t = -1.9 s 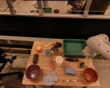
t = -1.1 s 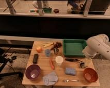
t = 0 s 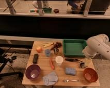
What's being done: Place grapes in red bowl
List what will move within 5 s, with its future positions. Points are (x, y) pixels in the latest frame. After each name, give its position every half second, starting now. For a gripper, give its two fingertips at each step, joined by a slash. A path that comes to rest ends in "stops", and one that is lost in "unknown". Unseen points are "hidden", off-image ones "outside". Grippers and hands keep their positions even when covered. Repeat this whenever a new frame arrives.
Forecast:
robot's right gripper: (86, 64)/(83, 51) (86, 64)/(83, 51) (80, 60)/(77, 48) (72, 56)/(70, 45) (66, 54)/(63, 43) (66, 54)/(64, 43) (66, 54)/(63, 43) (61, 51)/(59, 41) (58, 49)/(56, 39) (58, 48)/(56, 38) (57, 47)/(55, 38)

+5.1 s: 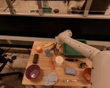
bunch of red grapes: (57, 46) (57, 46) (57, 46) (57, 46) (57, 46) (57, 46) (57, 46) (56, 46) (56, 46) (56, 45) (56, 42)
robot's right gripper: (57, 47)/(55, 37) (55, 46)/(53, 36) (55, 46)/(53, 36) (55, 46)/(53, 37) (55, 47)/(53, 38) (56, 47)/(53, 39) (56, 46)/(54, 41) (56, 45)/(55, 43) (56, 45)/(55, 43) (57, 45)/(56, 43) (57, 41)/(57, 38)

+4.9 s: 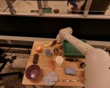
bunch of red grapes: (56, 43) (57, 39) (62, 39) (68, 43) (70, 46) (71, 47) (78, 52) (79, 55) (82, 60) (82, 60) (84, 63)
robot's right gripper: (57, 41)/(56, 39) (58, 37)/(58, 35) (64, 38)/(64, 35) (70, 42)/(69, 39) (72, 46)/(71, 43) (72, 46)/(71, 43) (80, 51)/(80, 48) (82, 54)/(81, 51) (85, 59)/(84, 55) (85, 59)/(84, 55) (90, 62)/(89, 59)

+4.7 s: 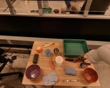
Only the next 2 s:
bunch of red grapes: (82, 60) (85, 64) (88, 67) (90, 69) (91, 70)
robot's right gripper: (85, 60)/(85, 56) (91, 64)/(90, 60) (93, 68)/(92, 64) (95, 69)/(94, 65) (96, 69)/(95, 66)

